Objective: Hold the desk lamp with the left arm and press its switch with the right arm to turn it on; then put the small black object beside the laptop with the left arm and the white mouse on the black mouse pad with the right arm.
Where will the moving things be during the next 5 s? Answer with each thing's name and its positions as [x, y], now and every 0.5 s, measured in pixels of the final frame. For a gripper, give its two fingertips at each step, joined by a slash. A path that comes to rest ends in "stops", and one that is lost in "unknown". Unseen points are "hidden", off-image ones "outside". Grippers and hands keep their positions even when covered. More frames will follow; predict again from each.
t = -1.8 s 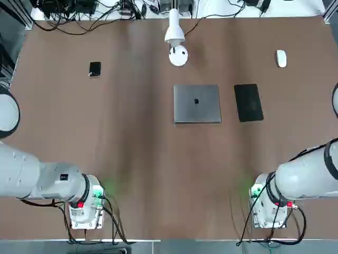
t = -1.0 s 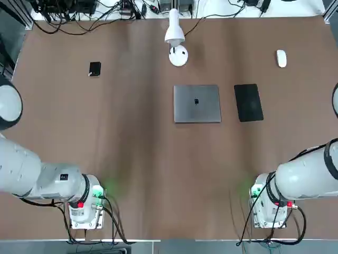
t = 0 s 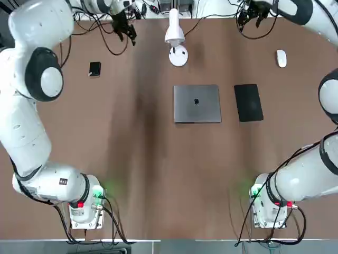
left gripper: [122, 41]/[134, 45] [157, 53]/[159, 51] [169, 53]/[171, 51] [172, 53]/[174, 51] stops
right gripper: [241, 31]/[257, 28] [215, 49]/[224, 50] [193, 55]/[197, 56] [186, 54]/[188, 56] [183, 52]/[184, 53] stops

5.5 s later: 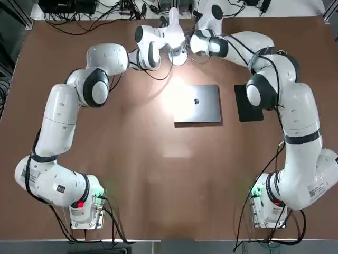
left gripper: [173, 53]/[175, 51] [161, 56]/[163, 53] [150, 58]/[152, 56] [123, 51]/[131, 50] [99, 48]/[112, 48] [87, 56]/[100, 55] [87, 62]/[99, 61] [86, 66]/[98, 65] [87, 69]/[99, 67] [88, 71]/[100, 69] [92, 70]/[103, 68]
right gripper: [185, 50]/[187, 51] [208, 40]/[216, 41] [231, 30]/[244, 32] [260, 40]/[275, 41] [278, 54]/[292, 53] [275, 60]/[288, 59] stops

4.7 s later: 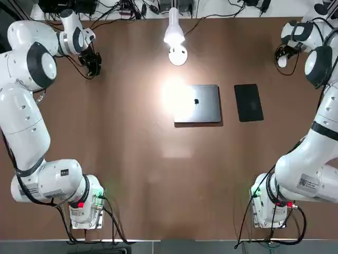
small black box: [95, 69] [99, 64] [124, 75] [146, 89] [152, 100] [155, 102] stops
white computer mouse: [281, 58] [281, 58] [280, 58] [271, 56] [260, 85] [251, 98] [249, 100] stops
left gripper: [89, 72]/[100, 70] [93, 68]/[105, 66] [118, 77]/[130, 76] [140, 93]/[152, 92] [147, 103]/[158, 102] [149, 105]/[160, 104] [141, 96]/[154, 95] [132, 85]/[145, 85] [122, 74]/[137, 74] [87, 45]/[104, 45] [59, 25]/[78, 26]
right gripper: [277, 60]/[287, 59] [276, 60]/[287, 59] [275, 60]/[286, 59] [266, 57]/[276, 56] [255, 87]/[265, 85] [246, 100]/[256, 98] [251, 80]/[263, 78] [260, 52]/[275, 51] [270, 25]/[286, 24] outside outside

